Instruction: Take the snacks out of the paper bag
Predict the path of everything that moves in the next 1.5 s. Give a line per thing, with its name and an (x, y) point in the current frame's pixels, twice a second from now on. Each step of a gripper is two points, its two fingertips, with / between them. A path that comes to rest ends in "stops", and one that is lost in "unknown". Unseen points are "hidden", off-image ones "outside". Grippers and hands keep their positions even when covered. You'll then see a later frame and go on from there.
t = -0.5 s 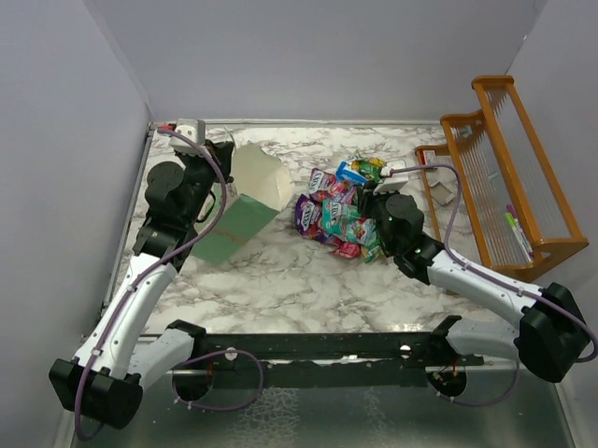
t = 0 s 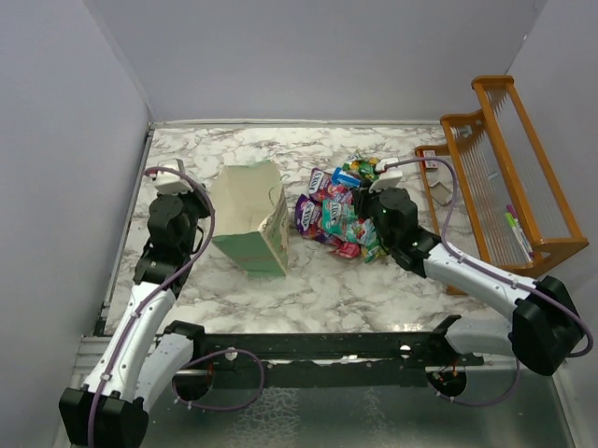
blue snack packet: (347, 178) (349, 183) (353, 197) (354, 200)
robot's left gripper: (203, 183)/(203, 183) (190, 180)/(211, 177) (168, 157)/(209, 155) (140, 140)/(187, 140)
robot's right gripper: (356, 189)/(364, 188) (358, 190)/(367, 190) (343, 172)/(377, 172) (427, 137)/(467, 122)

